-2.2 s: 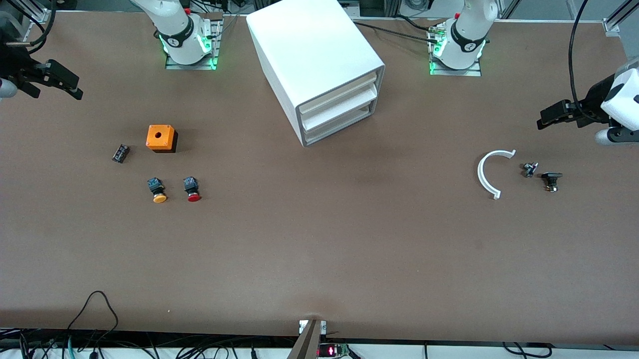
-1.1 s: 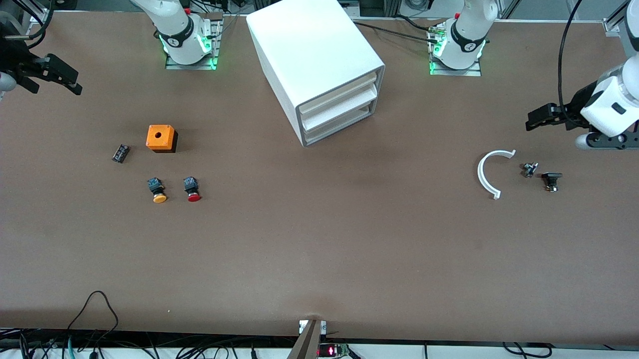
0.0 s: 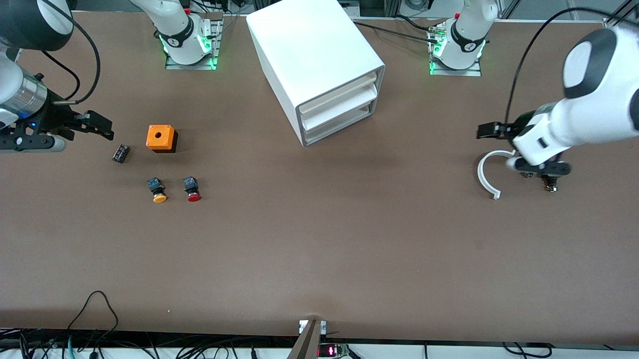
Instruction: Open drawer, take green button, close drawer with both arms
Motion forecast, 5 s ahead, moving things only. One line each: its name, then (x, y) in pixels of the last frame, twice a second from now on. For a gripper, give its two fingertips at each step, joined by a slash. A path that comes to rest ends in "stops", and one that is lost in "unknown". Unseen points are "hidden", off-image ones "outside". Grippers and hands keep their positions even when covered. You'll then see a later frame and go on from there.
white drawer: (333, 114) (333, 114) (333, 114) (333, 114) (333, 114) (333, 114) (336, 118) (344, 129) (347, 135) stops
robot's left gripper: (477, 135)/(509, 138) (430, 144)/(453, 145) (403, 130)/(417, 134) (382, 124)/(389, 131) (359, 114)/(365, 125) (348, 108)/(352, 117) (348, 111)/(349, 113) (368, 146)/(369, 148) (381, 165)/(388, 173) (450, 166)/(478, 181) (515, 131)/(554, 144)
robot's right gripper: (74, 137)/(110, 137) (89, 143)/(125, 141) (119, 152)/(155, 145) (138, 167)/(171, 152) (162, 172)/(192, 152) (195, 170)/(222, 148) (199, 171)/(225, 148) (204, 172)/(230, 149) (263, 168)/(283, 141) (297, 159)/(313, 130) (321, 155)/(333, 127)

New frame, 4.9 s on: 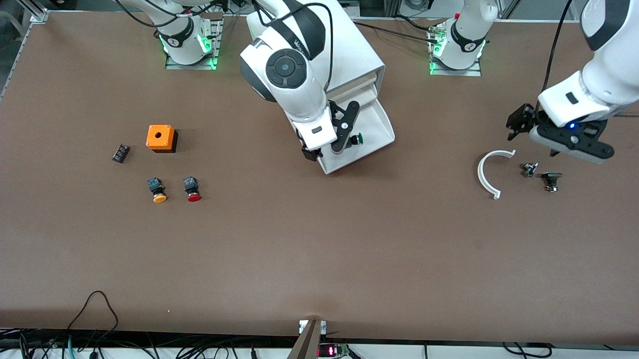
robot's left gripper: (510, 138)/(549, 152) (527, 130)/(567, 136) (537, 139)/(578, 145) (535, 136)/(575, 140) stops
robot's right gripper: (319, 155)/(332, 127) (333, 153)/(341, 126) (339, 152)/(343, 126) (343, 150)/(344, 125) (345, 153)/(343, 129) (345, 153)/(343, 129) (345, 153)/(344, 131) (343, 161)/(342, 139) (343, 159)/(343, 142) (346, 157)/(346, 146) (355, 153)/(356, 141)

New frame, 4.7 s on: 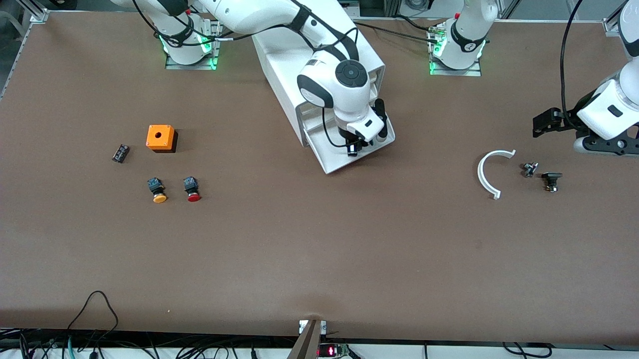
white drawer: (347, 135) (347, 135) (347, 135) (347, 135) (347, 135) (347, 135) (347, 134) (340, 123) (333, 114) stops
green push button: (358, 143) (362, 147) (305, 178) (257, 199) (239, 187) (228, 182) stops
robot's left gripper: (535, 134)/(575, 137) (532, 137)/(571, 140) (525, 141)/(562, 144) (501, 164)/(534, 164) (444, 171)/(473, 166) (411, 168)/(437, 161) (376, 158)/(400, 151) (358, 144)/(381, 137) (341, 122)/(365, 117) (354, 140)/(379, 133) (409, 163)/(437, 160)
robot's right gripper: (350, 155)/(350, 144) (350, 157)/(353, 146) (292, 186)/(302, 178) (233, 195)/(246, 192) (226, 178)/(238, 177) (208, 174)/(226, 173) (192, 169)/(221, 170) (170, 165)/(204, 168) (91, 159)/(127, 166) (41, 142)/(81, 144) (46, 121)/(87, 121)

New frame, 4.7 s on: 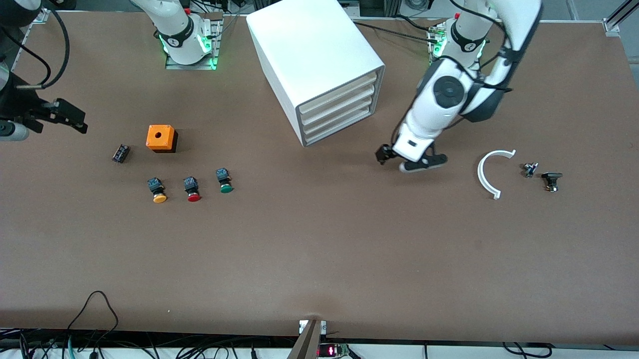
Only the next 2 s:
robot's left gripper: (382, 162)/(408, 157) (435, 155)/(466, 154) (488, 131)/(522, 135) (530, 114)/(571, 120) (535, 129)/(576, 134)

